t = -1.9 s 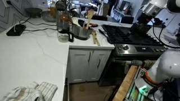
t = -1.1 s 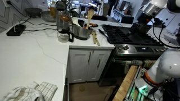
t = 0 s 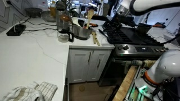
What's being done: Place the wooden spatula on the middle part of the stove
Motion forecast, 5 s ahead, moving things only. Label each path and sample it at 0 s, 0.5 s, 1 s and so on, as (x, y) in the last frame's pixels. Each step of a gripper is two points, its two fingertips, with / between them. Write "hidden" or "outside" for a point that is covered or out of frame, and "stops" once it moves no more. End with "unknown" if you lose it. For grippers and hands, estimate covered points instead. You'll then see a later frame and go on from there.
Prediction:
gripper: (112, 34)/(104, 32) (104, 36)/(96, 33) (103, 37)/(95, 35) (103, 38)/(95, 37) (100, 40)/(95, 39) (98, 42)/(94, 41) (97, 42)/(93, 41) (96, 42)/(92, 42) stops

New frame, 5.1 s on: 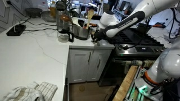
wooden spatula: (94, 37) (94, 36) (94, 35) (96, 32) (98, 30) (102, 28) (106, 26) (113, 27) (121, 28) (130, 30) (137, 33)
gripper: (95, 42)/(93, 42) (95, 41)/(93, 41) (96, 39)/(94, 38) (97, 37)/(95, 36) (100, 36)/(98, 36) (104, 34)/(102, 34) (109, 33)/(107, 32) (115, 31)/(113, 31) (125, 31)/(123, 31) (135, 35)/(133, 35) (143, 37)/(141, 37)

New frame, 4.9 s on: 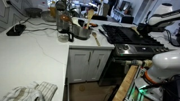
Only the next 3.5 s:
wooden spatula: (137, 32) (140, 35) (140, 38) (139, 39) stops
gripper: (141, 36)/(139, 36) (144, 40)/(142, 40) (143, 42)/(140, 41) (141, 43)/(139, 43) (142, 43)/(138, 42) (140, 41)/(132, 40) (135, 38)/(128, 36) (135, 35)/(128, 32)

